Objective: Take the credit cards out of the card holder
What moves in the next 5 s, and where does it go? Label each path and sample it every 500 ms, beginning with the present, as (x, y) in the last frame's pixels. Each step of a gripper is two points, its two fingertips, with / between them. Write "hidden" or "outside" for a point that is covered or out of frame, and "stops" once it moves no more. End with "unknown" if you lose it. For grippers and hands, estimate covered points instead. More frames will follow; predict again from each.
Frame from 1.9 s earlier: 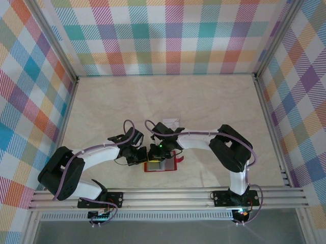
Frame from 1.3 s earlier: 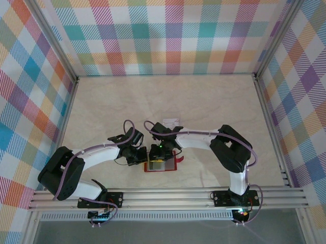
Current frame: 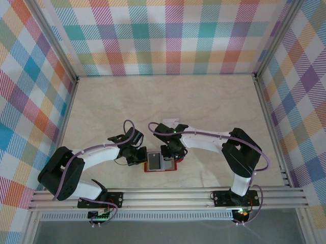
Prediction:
robot's right gripper: (168, 156)/(170, 155) (172, 153)/(177, 152) (158, 154)/(162, 154) (155, 156)/(159, 156) (154, 157)/(159, 157) (155, 156)/(160, 156) (158, 156)/(163, 156) (158, 156)/(161, 156) stops

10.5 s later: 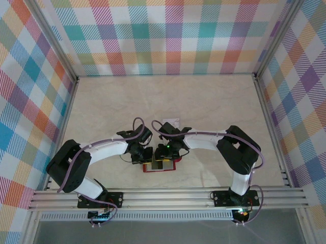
black credit card: (157, 161) (157, 160) (159, 159) (164, 155) (175, 144) (182, 132) (175, 119) (172, 115) stops
robot's left gripper: (150, 158)/(150, 158) (152, 157)/(152, 157) (152, 157)/(152, 157) (149, 157)/(149, 157) (143, 149)/(144, 149) (139, 156)/(139, 156) (141, 157)/(141, 157) (141, 157)/(141, 156) stops
robot's right gripper: (157, 156)/(163, 156) (158, 157)/(162, 157) (159, 155)/(160, 155) (167, 151)/(167, 151) (177, 136)/(177, 136) (177, 121)/(177, 121) (175, 110)/(175, 109) (174, 112)/(174, 112) (171, 106)/(171, 101) (172, 108)/(171, 102) (171, 100)/(173, 92)

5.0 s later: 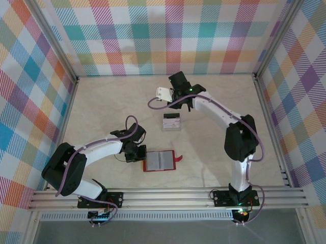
robot's right gripper: (171, 100)/(173, 93) (169, 119)/(175, 116) (159, 146)/(164, 146) (151, 157)/(153, 157) (151, 157)/(154, 157) (158, 158)/(164, 157) (165, 157)/(172, 156) (171, 154)/(178, 153) (156, 154)/(161, 154) (156, 158)/(159, 158) (158, 158)/(161, 158)

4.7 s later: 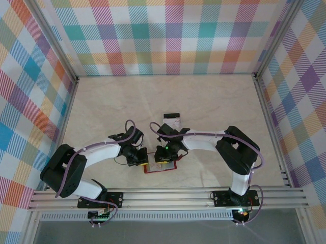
robot's right gripper: (157, 158)/(160, 159) (159, 158)/(162, 158) (157, 157)/(161, 157) (157, 157)/(160, 157) (158, 158)/(161, 158) (158, 158)/(162, 158) (159, 157)/(163, 157) (158, 158)/(161, 158) (159, 158)/(159, 158) (170, 151)/(170, 151) (175, 135)/(176, 135)

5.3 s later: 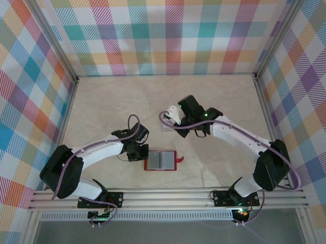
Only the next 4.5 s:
robot's right gripper: (177, 122)/(177, 122) (178, 115)/(178, 114) (176, 115)/(176, 115) (174, 113)/(174, 108) (171, 110)/(174, 103) (169, 132)/(173, 131) (160, 148)/(163, 148) (155, 155)/(157, 155) (152, 158)/(153, 158) (157, 155)/(163, 155)

